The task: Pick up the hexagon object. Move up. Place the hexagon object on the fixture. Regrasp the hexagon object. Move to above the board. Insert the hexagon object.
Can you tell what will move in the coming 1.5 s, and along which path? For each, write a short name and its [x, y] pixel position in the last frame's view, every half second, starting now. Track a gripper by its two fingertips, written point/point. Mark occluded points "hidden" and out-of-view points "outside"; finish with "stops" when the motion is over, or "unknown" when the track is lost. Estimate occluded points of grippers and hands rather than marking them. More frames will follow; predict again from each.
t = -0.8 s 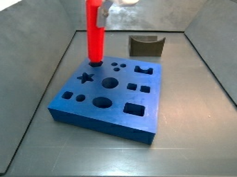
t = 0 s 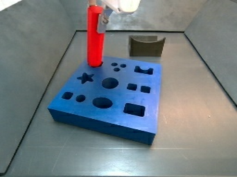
red hexagonal peg: [96, 36] [97, 38] [100, 42] [101, 41]
gripper: [101, 32]/[94, 25] [104, 37]/[94, 31] [108, 38]/[98, 32] [108, 38]/[98, 32]

